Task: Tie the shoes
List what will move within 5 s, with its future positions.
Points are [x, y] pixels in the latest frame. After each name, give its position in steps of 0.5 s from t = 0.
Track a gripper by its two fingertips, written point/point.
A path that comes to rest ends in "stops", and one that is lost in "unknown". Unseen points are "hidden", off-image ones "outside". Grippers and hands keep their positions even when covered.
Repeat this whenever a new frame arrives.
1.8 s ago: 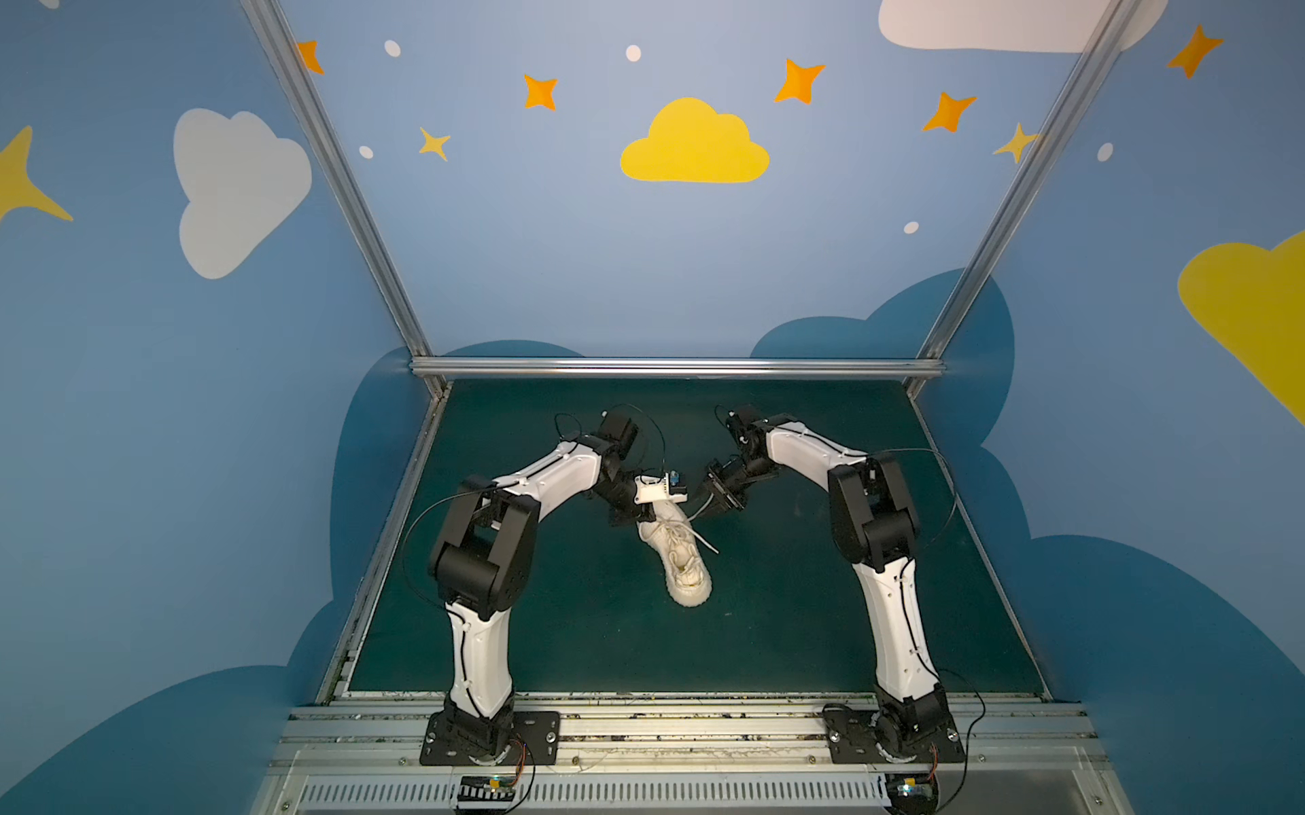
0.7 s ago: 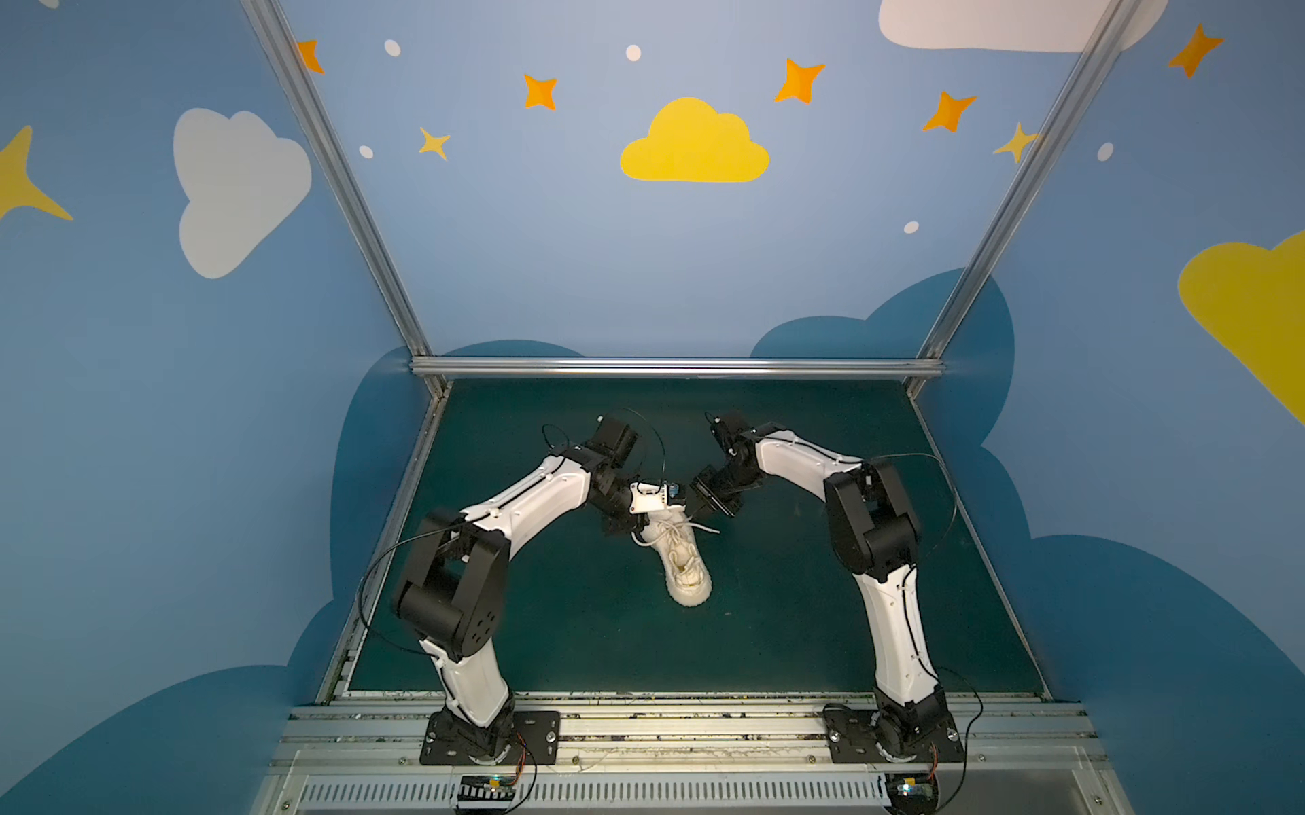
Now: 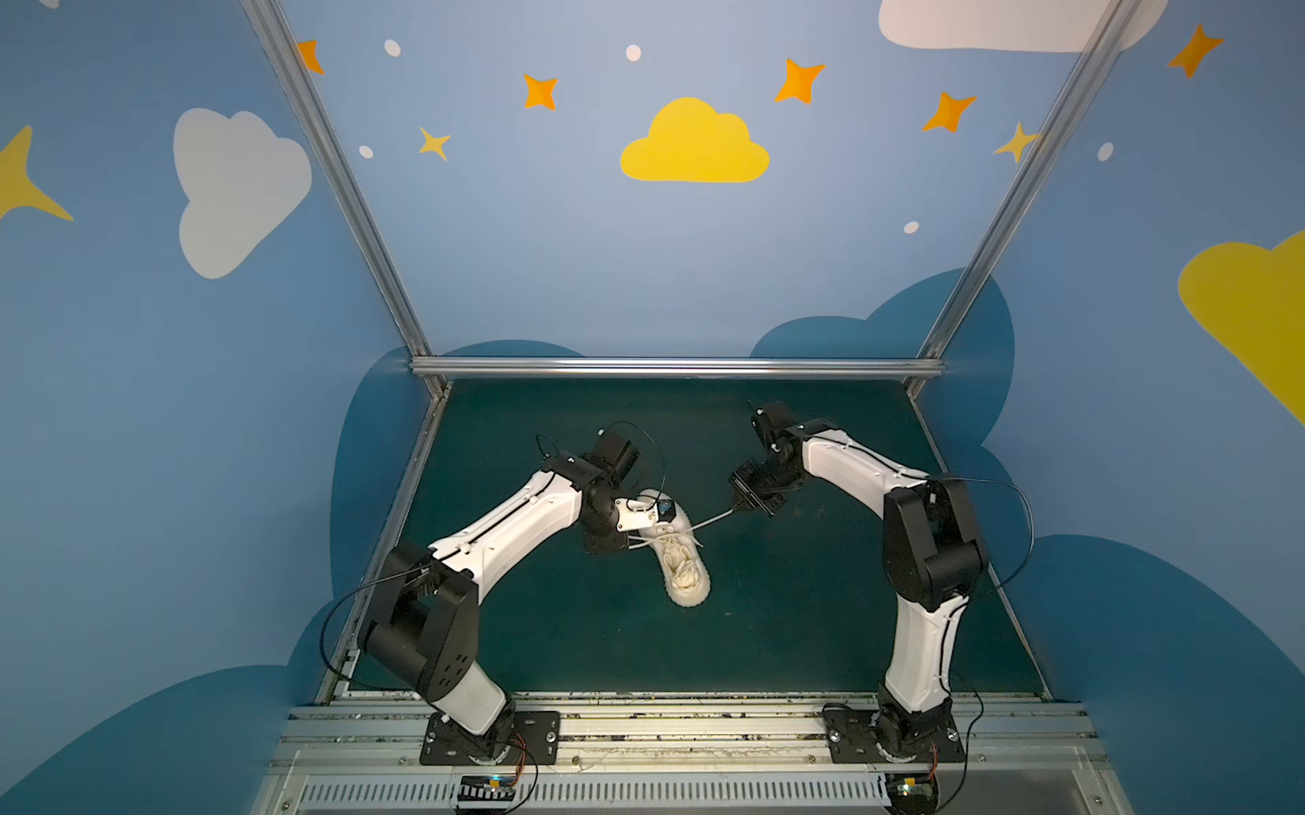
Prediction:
white sneaker with laces: [677, 548] [672, 551] [669, 554] [675, 554] [675, 556] [675, 555] [675, 554] [675, 554] [671, 546] [667, 536] [663, 526]
left gripper: [628, 546]/[626, 548] [628, 546]/[626, 548] [628, 545]/[626, 547] [654, 541]/[650, 544] [656, 550]/[642, 564] [659, 536]/[648, 549] [656, 545]/[646, 557] [658, 558]/[649, 567] [643, 539]/[636, 546] [623, 513]/[619, 519] [604, 487]/[601, 491]
right gripper: [732, 509]/[736, 511] [761, 508]/[766, 511] [789, 511]/[793, 515] [790, 507]/[794, 511] [783, 509]/[787, 513] [779, 508]/[783, 512] [777, 509]/[781, 513] [775, 511]/[779, 515] [778, 510]/[782, 514] stops

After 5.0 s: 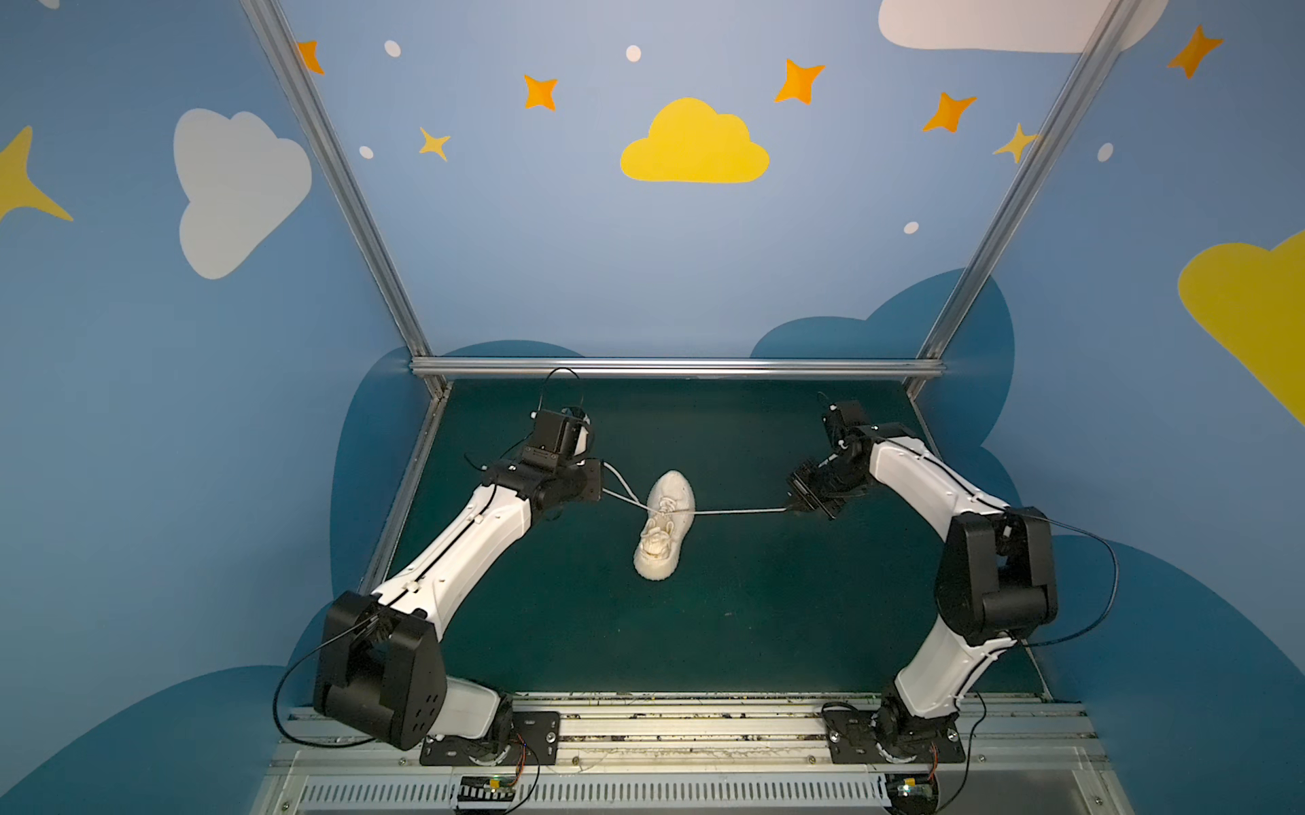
white sneaker with laces: [663, 526] [665, 522] [667, 518] [674, 514] [681, 511] [679, 511] [679, 513] [682, 513] [693, 513] stops
left gripper: [604, 487]/[601, 491] [609, 470]/[607, 474] [614, 452]/[612, 456] [616, 468]/[614, 472] [618, 483]/[616, 487] [614, 483]/[612, 487] [627, 513]/[625, 518] [648, 539]/[646, 543] [662, 538]/[660, 542] [635, 509]/[632, 513] [637, 489]/[633, 494]
right gripper: [785, 507]/[789, 511] [788, 508]/[792, 512] [791, 509]/[795, 513] [800, 533]/[804, 537] [809, 556]/[814, 560] [814, 558]/[818, 562] [806, 544]/[810, 548] [791, 533]/[795, 537] [784, 526]/[787, 530] [786, 500]/[788, 504] [780, 487]/[783, 491]

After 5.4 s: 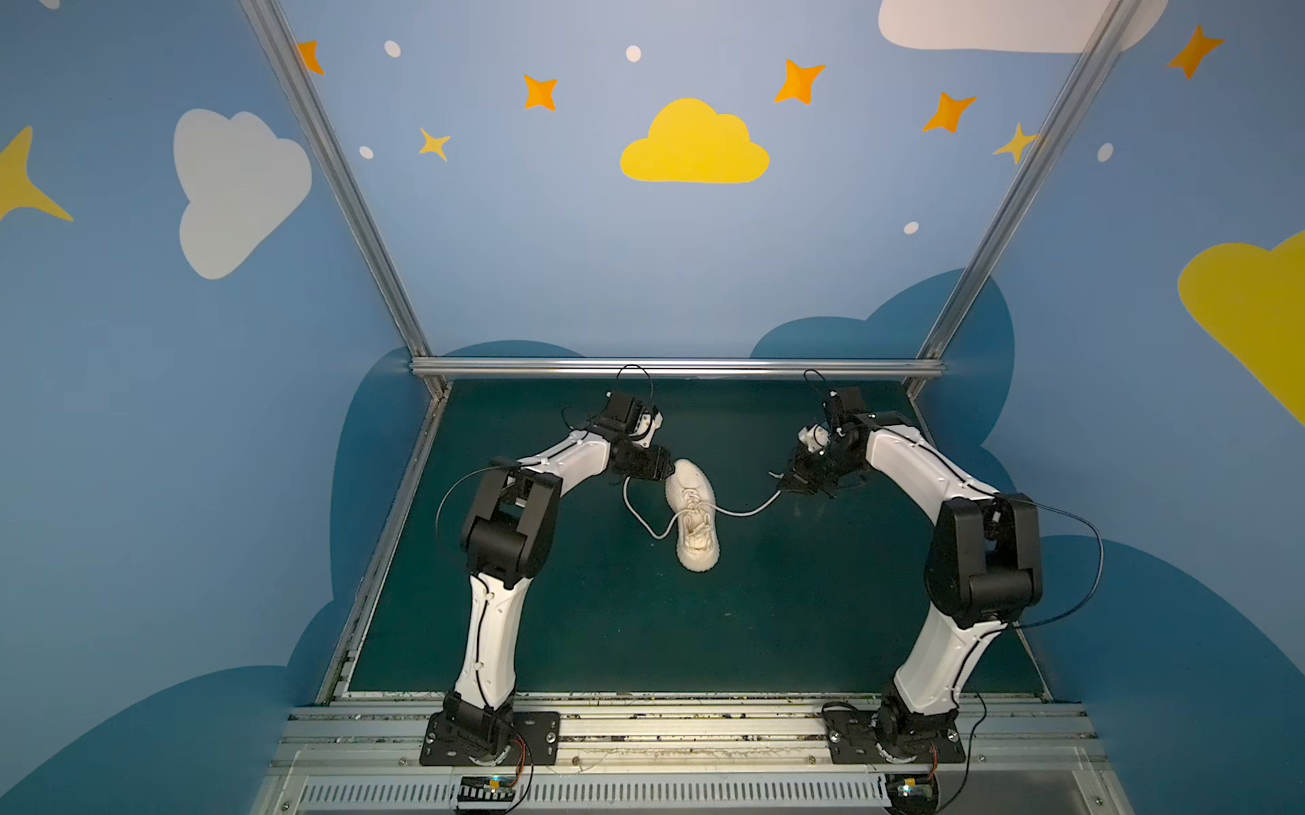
left gripper: [673, 471]/[659, 481] [657, 481]/[638, 489] [632, 524]/[622, 536] [628, 501]/[624, 520] [612, 511]/[606, 531] [609, 517]/[603, 536] [624, 522]/[616, 539] [636, 527]/[625, 544] stops
right gripper: [777, 485]/[781, 489] [777, 469]/[781, 473] [773, 473]/[777, 477] [732, 448]/[734, 452] [677, 469]/[680, 473] [639, 483]/[652, 488] [663, 469]/[678, 476] [691, 465]/[702, 470] [696, 478]/[702, 480] stops

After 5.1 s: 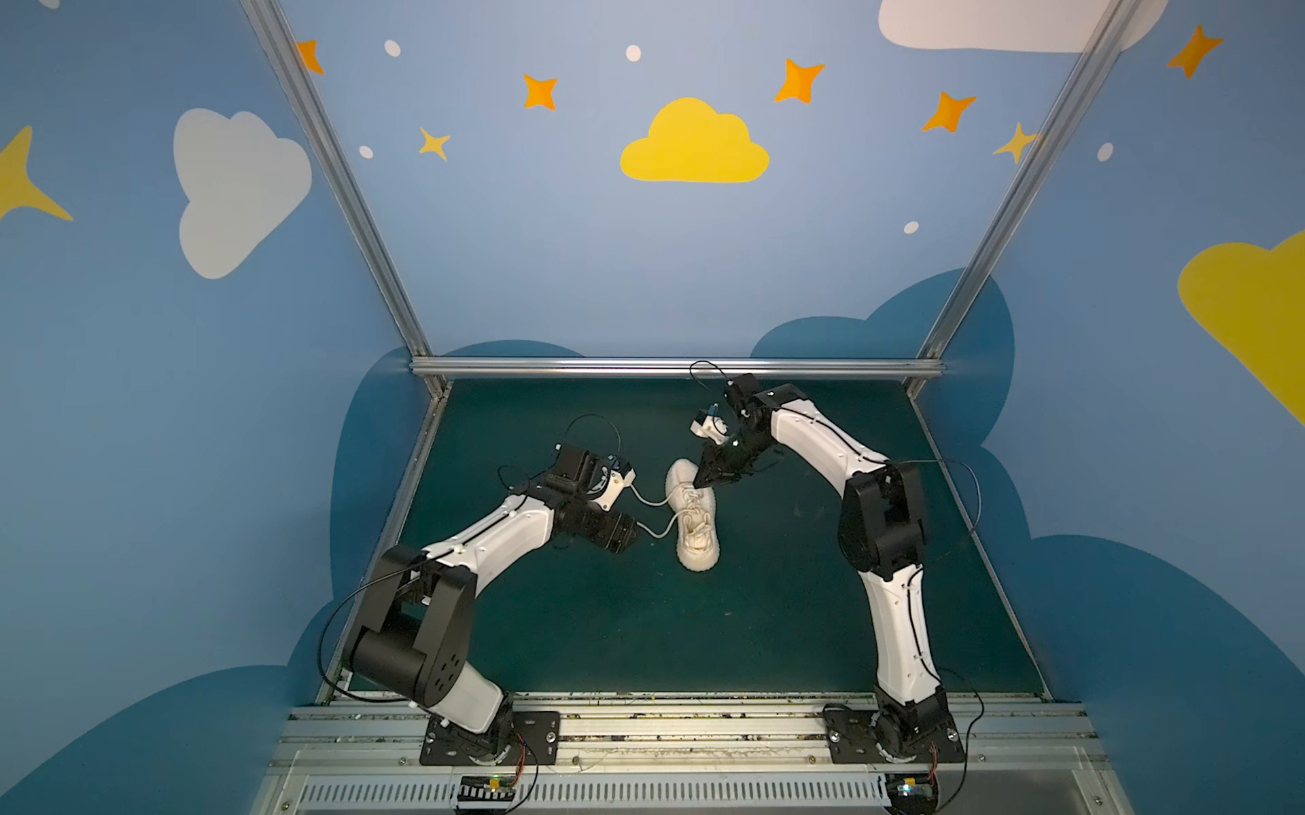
left gripper: [638, 534]/[622, 552] [636, 533]/[621, 551] [634, 532]/[620, 550] [637, 532]/[620, 550] [640, 530]/[624, 549] [644, 530]/[628, 546] [660, 532]/[642, 552] [668, 534]/[650, 557] [666, 535]/[651, 554] [667, 527]/[663, 533] [677, 501]/[674, 506]
right gripper: [693, 485]/[697, 487] [687, 482]/[691, 486] [684, 482]/[688, 487] [686, 489]/[690, 491] [689, 489]/[693, 491] [695, 487]/[699, 491] [707, 483]/[711, 487] [719, 482]/[723, 485] stops

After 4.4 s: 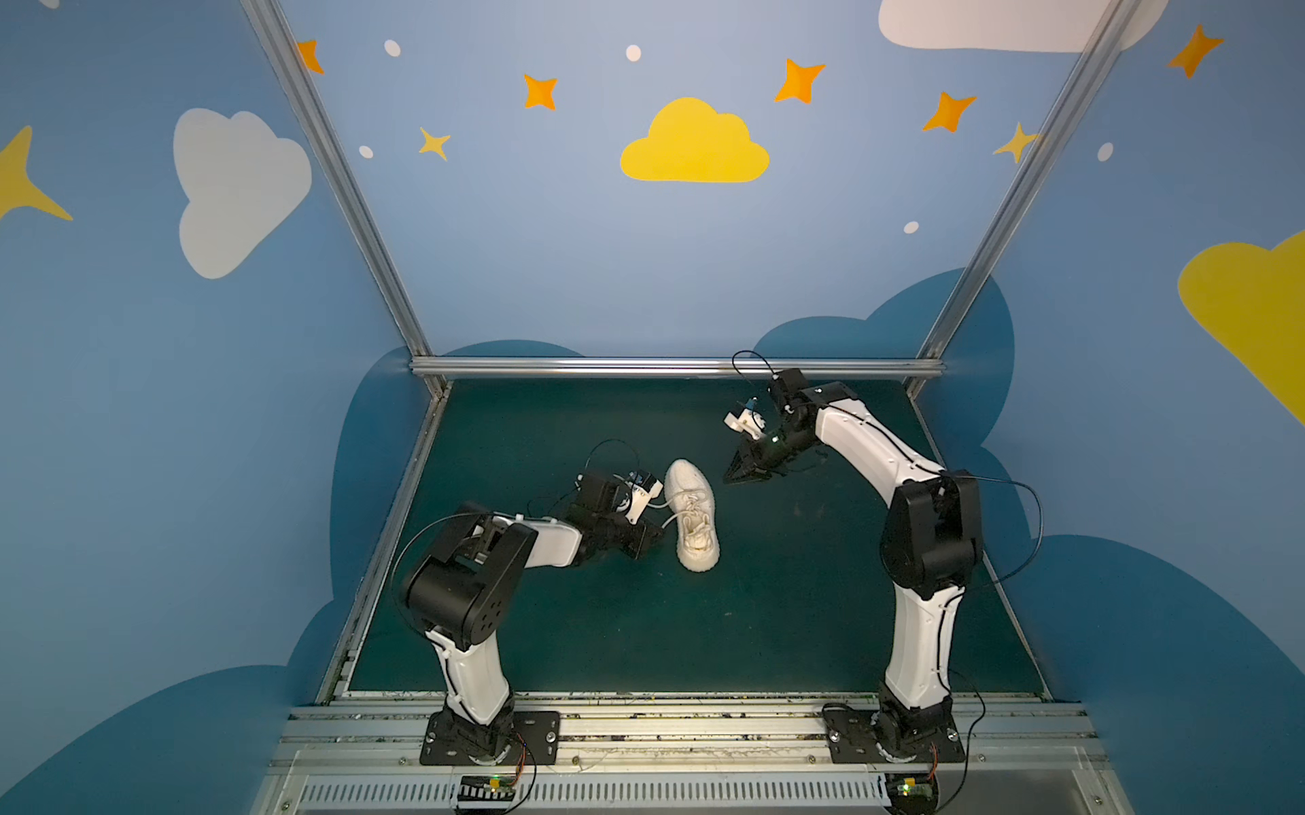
left gripper: [665, 532]/[661, 538] [675, 506]/[672, 511] [685, 481]/[683, 485] [685, 481]/[683, 485] [685, 481]/[683, 485] [677, 484]/[674, 495] [670, 493]/[664, 510] [678, 497]/[671, 509] [683, 488]/[678, 495] stops
right gripper: [724, 479]/[728, 483] [721, 480]/[725, 484] [718, 481]/[722, 485] [697, 481]/[701, 484] [685, 489]/[689, 493] stops

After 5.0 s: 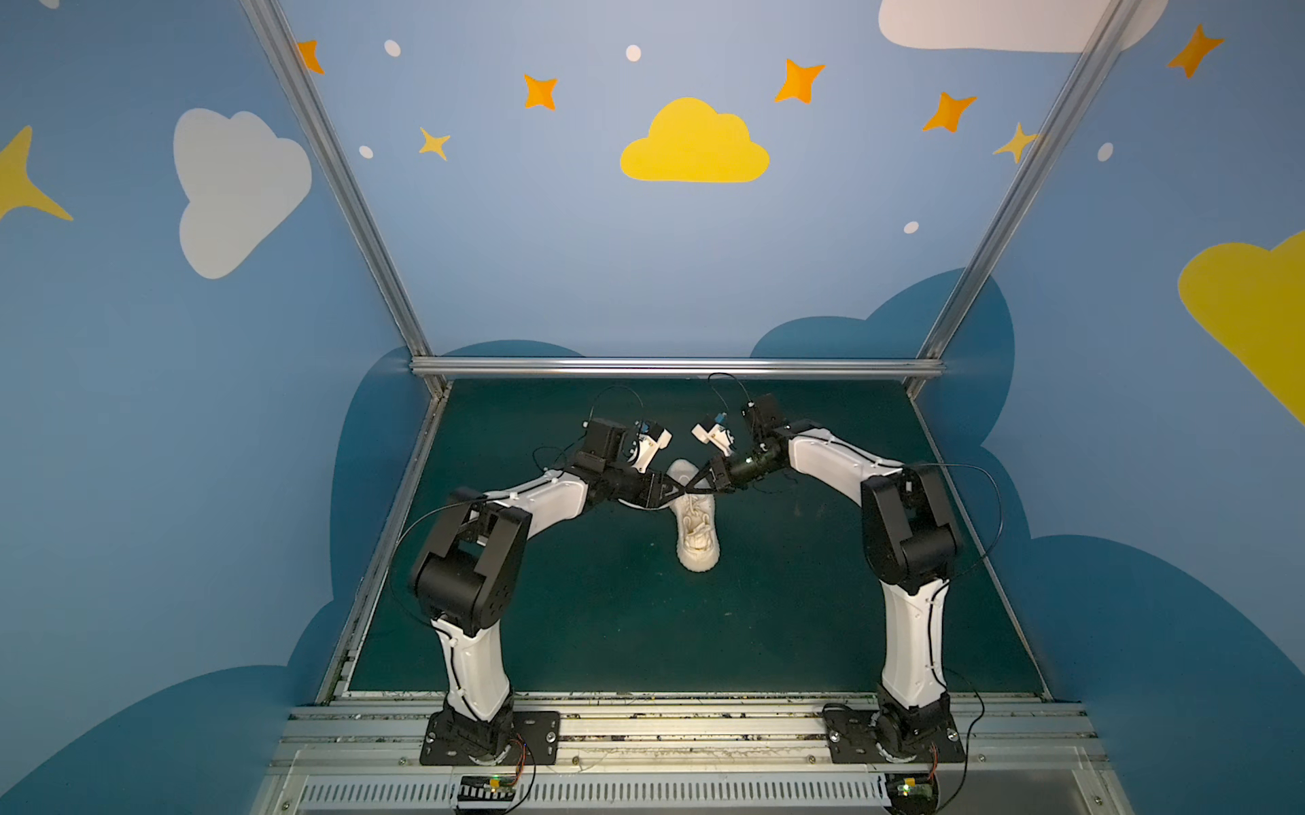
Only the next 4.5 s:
left gripper: [687, 485]/[681, 493] [683, 492]/[678, 498] [678, 499]/[674, 504] [679, 500]/[674, 505] [682, 499]/[678, 505] [683, 501]/[679, 507] [692, 505]/[688, 509] [695, 512]/[691, 518] [690, 507]/[686, 513] [684, 497]/[680, 503]

